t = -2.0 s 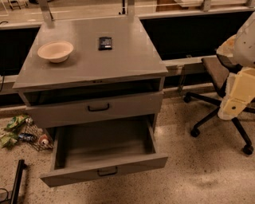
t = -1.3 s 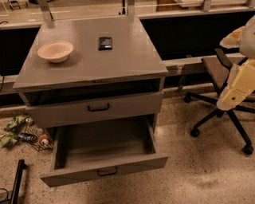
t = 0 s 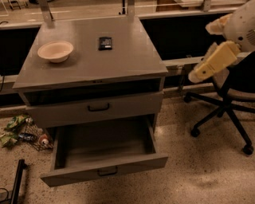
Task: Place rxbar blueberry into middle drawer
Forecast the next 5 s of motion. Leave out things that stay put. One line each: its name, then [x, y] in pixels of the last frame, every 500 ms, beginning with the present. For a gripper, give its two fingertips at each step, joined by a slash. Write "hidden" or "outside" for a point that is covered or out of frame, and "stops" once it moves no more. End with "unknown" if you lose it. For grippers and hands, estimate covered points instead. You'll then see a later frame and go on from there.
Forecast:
robot gripper with yellow fingers: [191, 79]/[206, 28] [161, 54]/[182, 12] [141, 50]/[163, 11] [129, 50]/[152, 13] [123, 49]/[147, 18] [115, 48]/[137, 20] [114, 49]/[135, 20] [108, 46]/[134, 19] [103, 41]/[133, 18] [96, 42]/[126, 21] [92, 44]/[121, 25]

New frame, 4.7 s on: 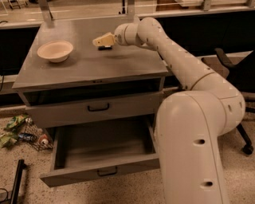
dark blue rxbar snack bar: [105, 43] [105, 43] [105, 43] [105, 43] [105, 41] [104, 39] [101, 37] [96, 38] [87, 45] [83, 49] [68, 65]
robot gripper with yellow fingers: [93, 43]/[124, 22] [91, 45]/[119, 26] [90, 47]/[116, 29] [90, 48]/[114, 32] [94, 45]/[109, 35] [98, 42]/[104, 37] [99, 40]/[105, 35] [97, 40]/[102, 34] [89, 48]/[94, 40] [85, 51]/[89, 43] [70, 69]/[74, 59]

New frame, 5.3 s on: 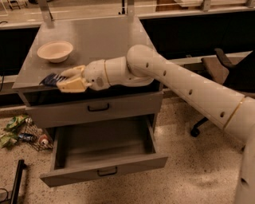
dark blue rxbar snack bar: [53, 80] [54, 96] [54, 101] [65, 132] [75, 146] [85, 151] [94, 156] [104, 152] [112, 148] [117, 145] [118, 144]
robot gripper with yellow fingers: [57, 85]/[61, 75] [57, 100]/[61, 89] [57, 105]/[61, 94] [68, 136]/[71, 125] [77, 149]/[81, 138] [86, 154]/[90, 143] [95, 159]/[99, 148] [105, 156]/[108, 145] [112, 153]/[114, 142] [117, 150]/[119, 139] [118, 148]/[121, 138]

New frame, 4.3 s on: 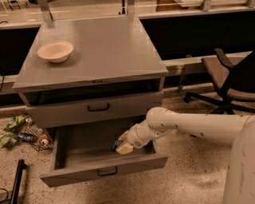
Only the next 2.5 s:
dark blue rxbar snack bar: [116, 145] [117, 144] [118, 143] [118, 143] [122, 147] [124, 150]
robot gripper with yellow fingers: [116, 150]/[119, 139] [118, 148]/[120, 138] [119, 147]/[121, 137] [119, 146]/[122, 137] [115, 148]/[121, 135] [117, 149]/[124, 135]

